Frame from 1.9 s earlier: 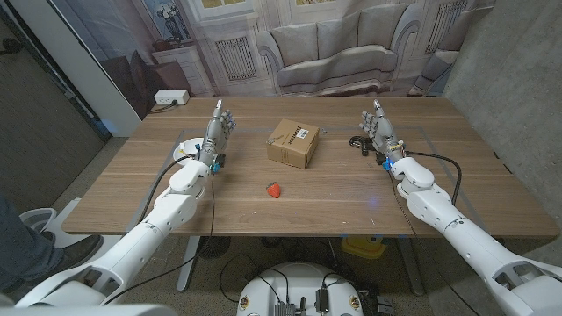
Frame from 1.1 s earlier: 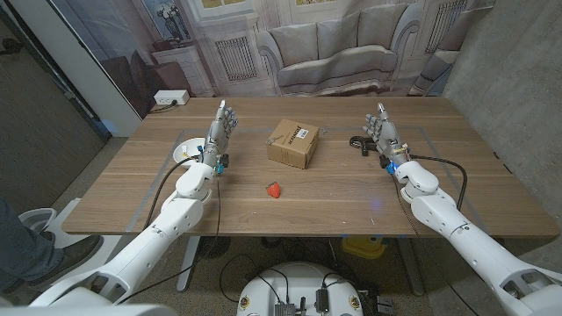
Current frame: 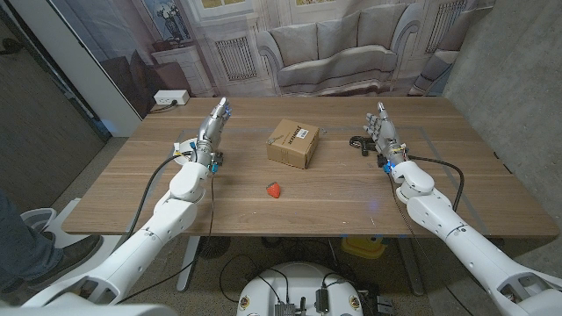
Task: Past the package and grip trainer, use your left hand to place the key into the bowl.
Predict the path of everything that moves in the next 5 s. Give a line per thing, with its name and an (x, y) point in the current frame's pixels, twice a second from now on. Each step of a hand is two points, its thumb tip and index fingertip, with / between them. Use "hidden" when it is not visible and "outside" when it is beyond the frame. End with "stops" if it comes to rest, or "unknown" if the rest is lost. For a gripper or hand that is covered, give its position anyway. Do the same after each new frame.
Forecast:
left robot hand: (225, 98)/(227, 103) (224, 98)/(225, 103) (226, 103)/(224, 102) (227, 106)/(224, 102) (228, 108)/(223, 101) (230, 111)/(222, 101) (234, 112)/(224, 100) (238, 115)/(227, 99) (241, 119)/(229, 100) (243, 123)/(229, 102) (243, 127)/(230, 105)
right robot hand: (380, 103)/(367, 114) (382, 100)/(370, 111) (381, 100)/(369, 111) (381, 100)/(369, 111) (382, 102)/(370, 113) (383, 104)/(370, 115) (384, 105)/(371, 116) (385, 104)/(372, 115) (387, 101)/(374, 112) (392, 99)/(378, 109) (398, 97)/(384, 107)

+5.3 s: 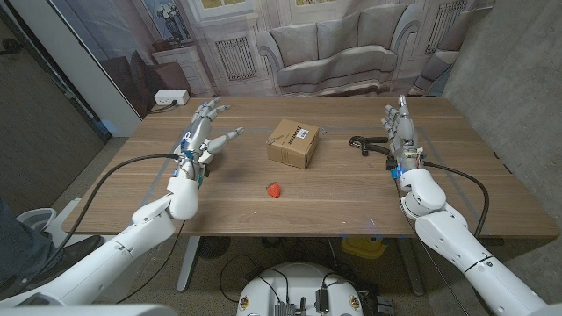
left robot hand: (243, 129)/(230, 107) (246, 131)/(234, 109) (250, 132)/(240, 110) (253, 134)/(246, 112) (252, 138)/(250, 116) (251, 140)/(253, 120) (252, 142)/(257, 124) (255, 143)/(261, 127) (258, 146)/(264, 131) (260, 148)/(266, 136) (263, 150)/(269, 140)
right robot hand: (402, 96)/(387, 106) (410, 96)/(394, 107) (415, 95)/(398, 107) (417, 95)/(400, 105) (420, 93)/(402, 104) (424, 94)/(406, 104) (428, 95)/(409, 105) (431, 96)/(412, 105) stops

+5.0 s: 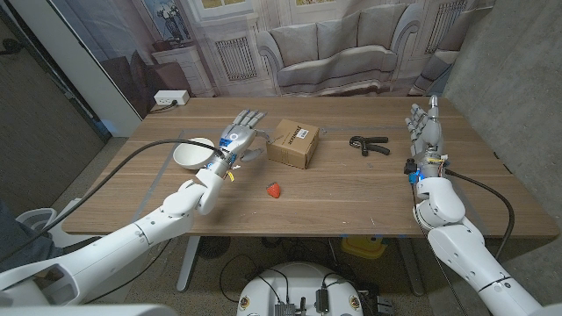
right robot hand: (434, 97)/(414, 105) (435, 98)/(414, 107) (436, 98)/(416, 108) (437, 99)/(416, 109) (439, 101)/(418, 110) (440, 101)/(418, 111) (442, 102)/(420, 111) (444, 102)/(422, 111) stops

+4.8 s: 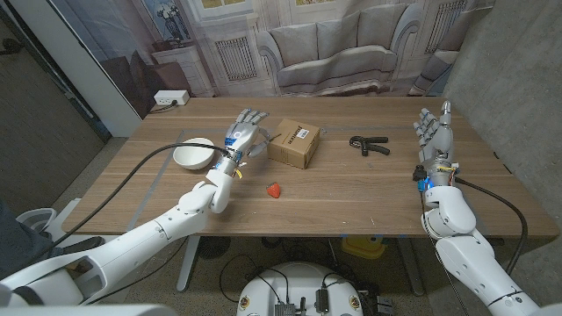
small metal key: (273, 138) (273, 136) (272, 133) (270, 129) (266, 127) (262, 125) (258, 124) (253, 123) (245, 123) (235, 124) (222, 123)
left robot hand: (267, 141)/(269, 138) (268, 139)/(268, 135) (268, 135)/(267, 132) (267, 131)/(265, 128) (265, 128)/(263, 125) (261, 127)/(259, 123) (257, 126)/(254, 122) (252, 124)/(249, 121) (245, 124)/(241, 122) (234, 124)/(231, 123) (221, 124)/(218, 122)

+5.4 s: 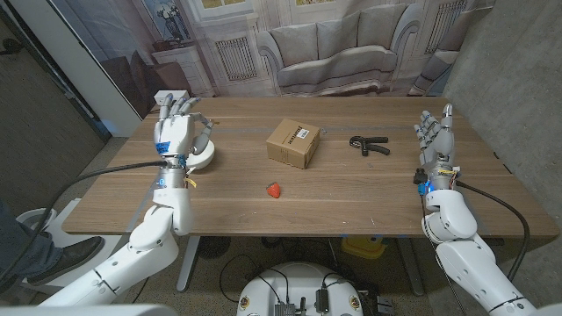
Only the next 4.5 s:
small metal key: (212, 123) (196, 124) (183, 128) (200, 149) (201, 158) stops
left robot hand: (211, 124)/(207, 122) (195, 124)/(192, 124) (182, 127)/(178, 127) (176, 129)/(171, 128) (175, 131)/(171, 129) (178, 132)/(172, 129) (181, 134)/(173, 127) (185, 134)/(173, 123) (189, 132)/(174, 118) (193, 130)/(175, 113)

